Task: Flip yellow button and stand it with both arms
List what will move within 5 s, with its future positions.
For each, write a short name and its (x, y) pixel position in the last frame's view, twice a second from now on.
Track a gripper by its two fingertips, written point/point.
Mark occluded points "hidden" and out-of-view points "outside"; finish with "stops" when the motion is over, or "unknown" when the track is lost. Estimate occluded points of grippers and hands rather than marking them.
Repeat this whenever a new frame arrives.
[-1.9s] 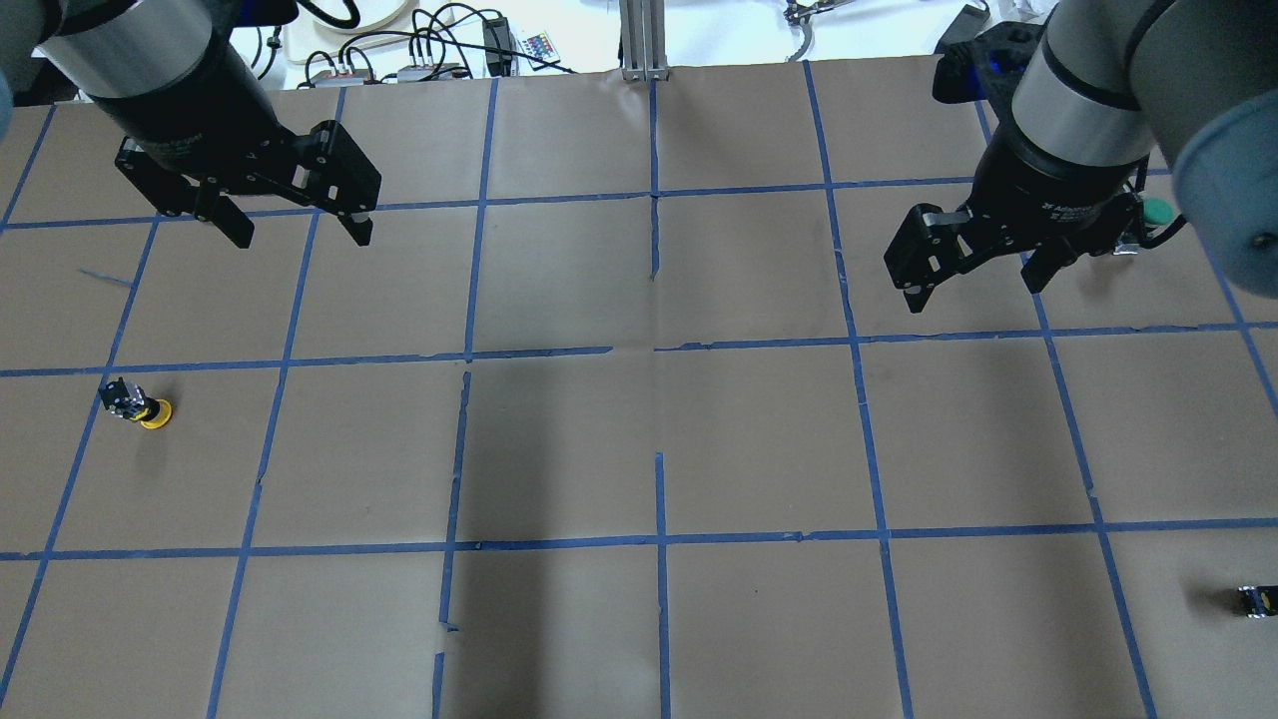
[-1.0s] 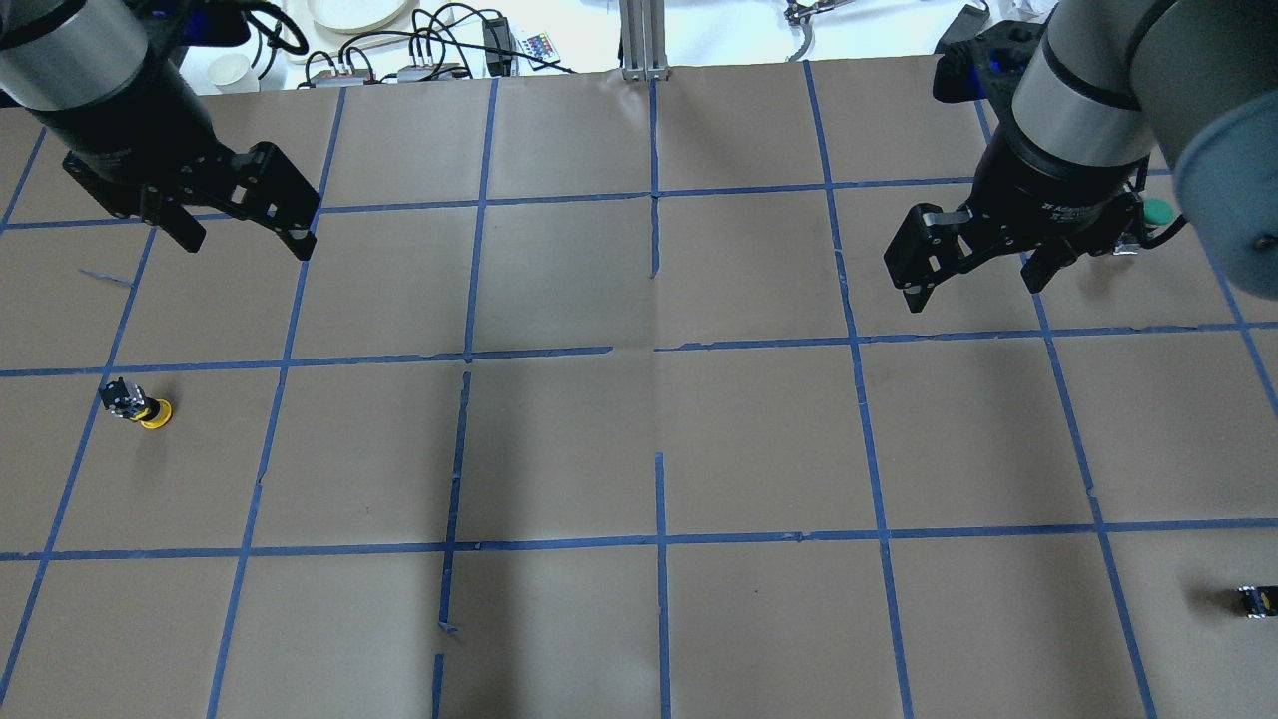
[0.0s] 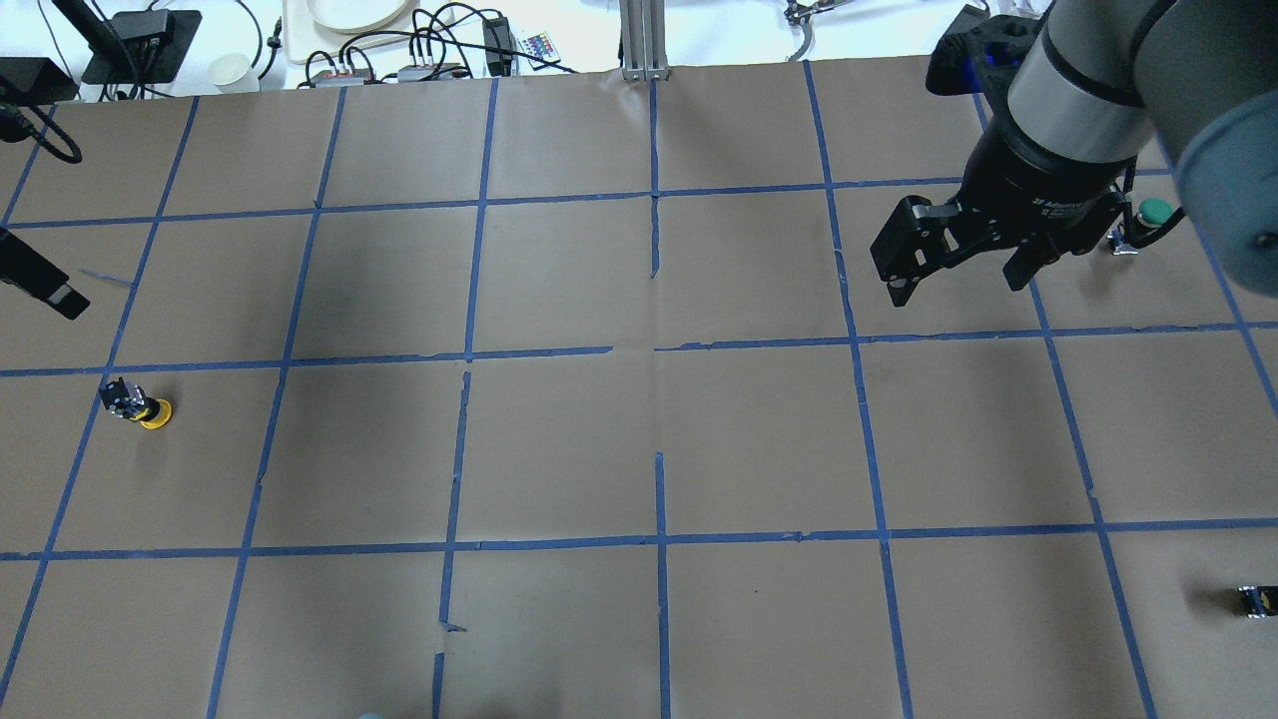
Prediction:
yellow push button: (136, 405) (136, 405) (136, 405) (136, 405) (136, 405) (136, 405) (136, 405) (136, 404) (146, 374) (205, 317) (358, 241)
robot's left gripper: (21, 277)/(79, 310) (23, 314)/(64, 363) (58, 352)/(92, 400) (84, 379)/(115, 424) (99, 385)/(126, 429) (102, 384)/(127, 425) (103, 385)/(127, 423) (110, 390)/(129, 420) (113, 365)/(126, 386) (173, 304)/(186, 325) (349, 245)/(365, 252)
robot's right gripper: (902, 299)/(1009, 285) (898, 299)/(1005, 287) (897, 298)/(1006, 289) (899, 301)/(1007, 291) (898, 299)/(1006, 289) (898, 298)/(1007, 296) (887, 299)/(997, 311) (880, 292)/(988, 308) (880, 271)/(987, 286) (829, 289)/(931, 325) (786, 262)/(868, 341)

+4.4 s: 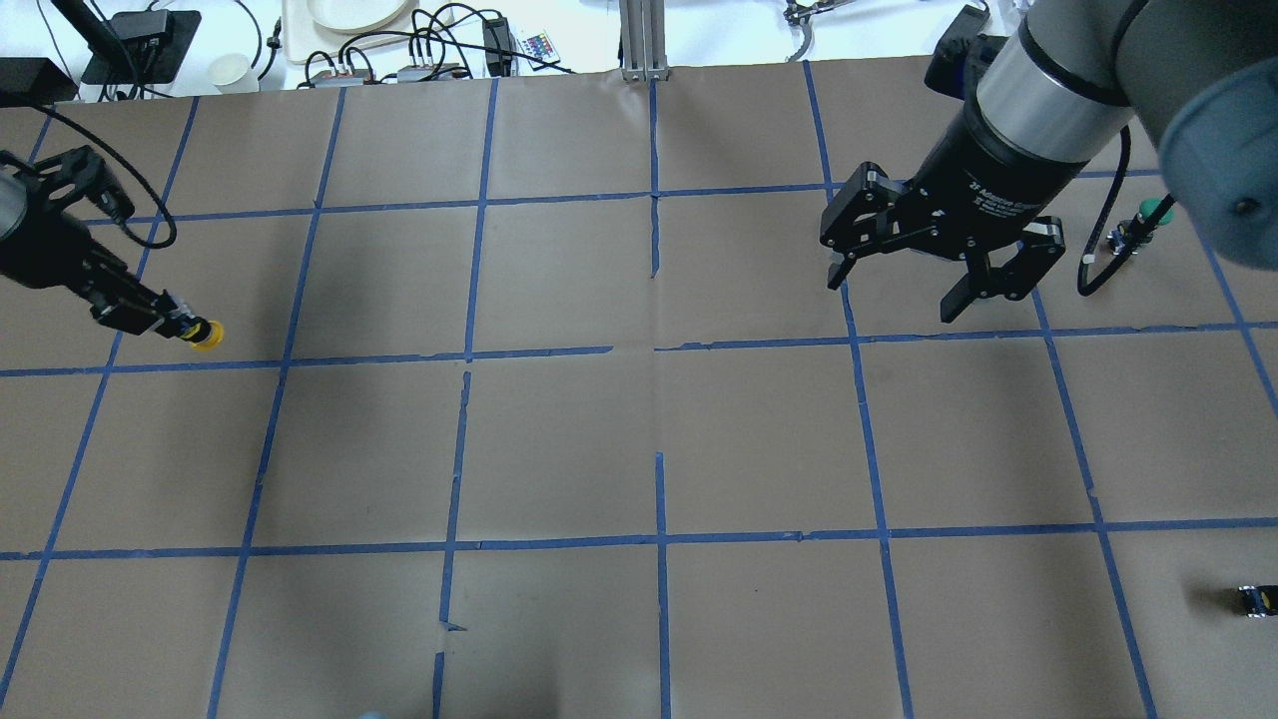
yellow push button: (188, 326) (341, 250) (494, 174) (602, 111) (651, 103) (691, 98) (695, 93) stops
robot's left gripper: (158, 309)/(171, 330) (330, 251)/(345, 260) (488, 188)/(502, 175) (586, 123)/(594, 89) (634, 128)/(636, 86) (669, 126)/(671, 79) (671, 120)/(672, 72) stops
robot's right gripper: (839, 287)/(943, 317) (782, 271)/(867, 346) (822, 213)/(881, 316) (817, 138)/(847, 253) (816, 51)/(825, 167) (801, 43)/(807, 159) (762, 64)/(772, 180) (753, 43)/(758, 158) (747, 46)/(750, 153) (741, 57)/(742, 147) (733, 76)/(733, 126)

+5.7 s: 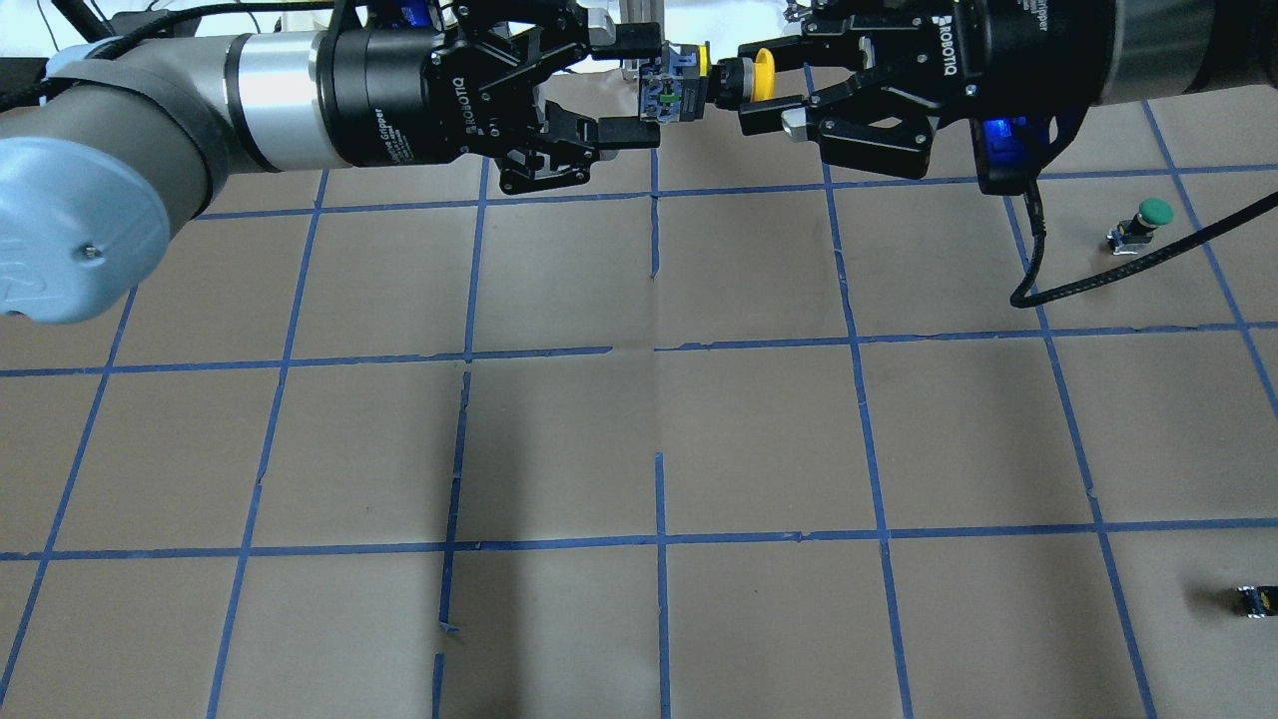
yellow push button: (705, 82) (741, 87) (809, 214) (932, 339) (1018, 346) (1103, 346) (1148, 351) (1177, 358) (1199, 369) (1198, 389) (1199, 397)
robot's left gripper: (662, 131)/(663, 33) (618, 168)/(628, 53) (516, 243)/(558, 167) (420, 270)/(496, 239) (350, 259)/(440, 262) (312, 202)/(409, 213) (303, 212)/(402, 216) (274, 219)/(376, 228) (278, 232)/(380, 237) stops
robot's right gripper: (738, 71)/(738, 121) (778, 77)/(780, 127) (835, 188)/(854, 238) (930, 296)/(972, 329) (1045, 320)/(1083, 322) (1129, 333)/(1151, 312) (1180, 340)/(1188, 308) (1201, 358)/(1202, 326) (1219, 380)/(1217, 347) (1223, 400)/(1221, 369) (1222, 411)/(1220, 379)

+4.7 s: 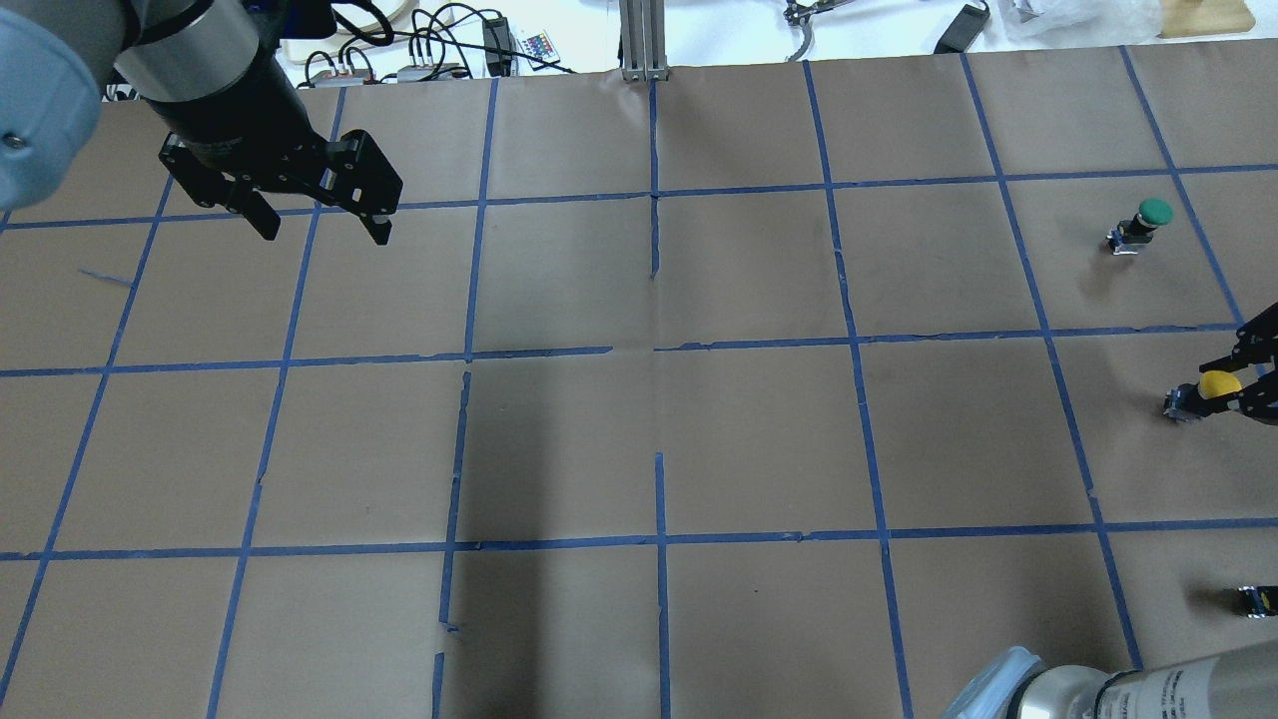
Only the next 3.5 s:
robot's right gripper: (1223, 407)/(1221, 376) (1222, 415)/(1219, 377) (1221, 424)/(1218, 371) (1254, 406)/(1255, 338) (1257, 377)/outside (1120, 353)/(1204, 331) (980, 335)/(1087, 339) (908, 303)/(1022, 305)

